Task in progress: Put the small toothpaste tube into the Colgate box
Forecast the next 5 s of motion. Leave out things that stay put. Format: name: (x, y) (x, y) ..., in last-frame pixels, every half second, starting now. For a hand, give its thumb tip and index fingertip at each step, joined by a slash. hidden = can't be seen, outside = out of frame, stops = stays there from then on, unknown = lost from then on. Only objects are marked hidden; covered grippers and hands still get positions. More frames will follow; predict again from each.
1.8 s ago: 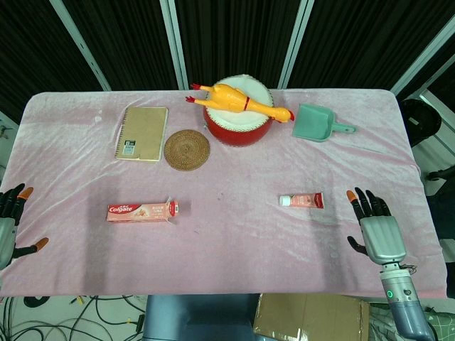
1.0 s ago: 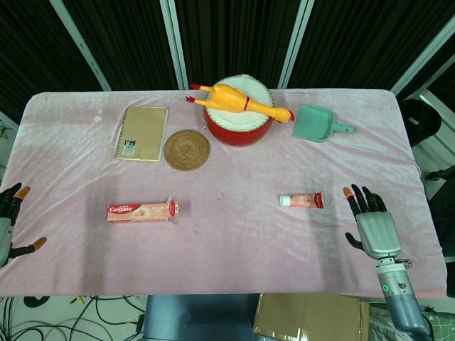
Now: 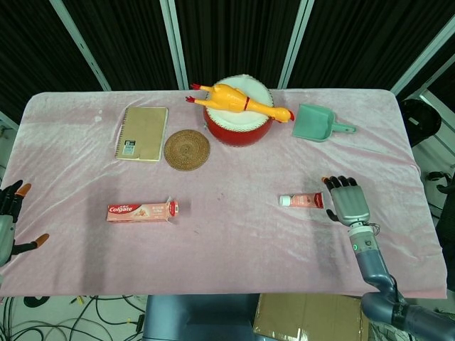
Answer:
small pink toothpaste tube: (302, 200) (302, 200) (302, 200) (302, 201) (302, 202) (306, 198) (306, 198) (306, 198) (307, 198) (307, 190) (295, 165)
Colgate toothpaste box: (141, 212) (141, 212) (141, 212) (141, 212) (141, 212) (141, 212) (141, 212) (141, 212) (143, 212) (149, 205) (182, 190)
left robot hand: (48, 235)/(31, 185) (48, 233)/(31, 183) (48, 233)/(31, 183) (49, 233)/(33, 183) (53, 233)/(36, 183) (73, 229)/(66, 180) (102, 229)/(101, 190) (133, 227)/(136, 200) (144, 222)/(148, 201) (151, 215)/(154, 194) (187, 199)/(188, 179)
right robot hand: (328, 210)/(323, 178) (318, 210)/(314, 185) (315, 211)/(311, 187) (313, 210)/(311, 192) (312, 209)/(311, 196) (316, 205)/(315, 192) (316, 204)/(315, 191) (317, 204)/(316, 191) (318, 204)/(317, 191) (318, 196)/(317, 183) (311, 172)/(307, 157)

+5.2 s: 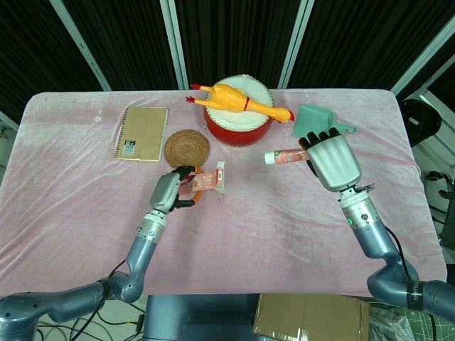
small pink toothpaste tube: (291, 156) (274, 162) (268, 165) (260, 169) (257, 172) (255, 173) (254, 175) (255, 175) (256, 167) (254, 162) (249, 152)
Colgate toothpaste box: (195, 183) (201, 179) (205, 180) (213, 182) (217, 184) (219, 185) (220, 185) (222, 184) (225, 182) (225, 178) (217, 170)
left robot hand: (201, 192)/(202, 173) (208, 187)/(208, 168) (211, 188)/(211, 168) (220, 191)/(221, 172) (224, 192)/(225, 172) (227, 194)/(228, 174) (227, 193)/(228, 173) (228, 193)/(228, 172) (232, 191)/(231, 171) (232, 188)/(232, 167) (223, 181)/(221, 158)
right robot hand: (308, 162)/(304, 147) (292, 166)/(285, 153) (285, 168)/(278, 156) (277, 172)/(269, 160) (274, 175)/(266, 163) (273, 175)/(266, 164) (271, 178)/(264, 166) (268, 179)/(261, 169) (266, 178)/(249, 154) (268, 177)/(243, 145) (282, 170)/(258, 130)

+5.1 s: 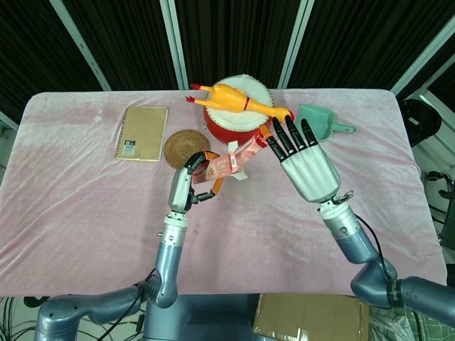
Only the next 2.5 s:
small pink toothpaste tube: (247, 150) (203, 162) hidden hidden hidden hidden
Colgate toothpaste box: (215, 168) (195, 165) (188, 163) (178, 174) (156, 190) (152, 200)
left robot hand: (221, 179)/(218, 156) (202, 176)/(195, 153) (194, 173)/(188, 150) (183, 184)/(182, 162) (155, 199)/(157, 177) (149, 212)/(148, 175)
right robot hand: (286, 168)/(262, 126) (306, 156)/(287, 108) (311, 155)/(292, 107) (316, 158)/(297, 111) (323, 165)/(308, 120) (333, 170)/(326, 128)

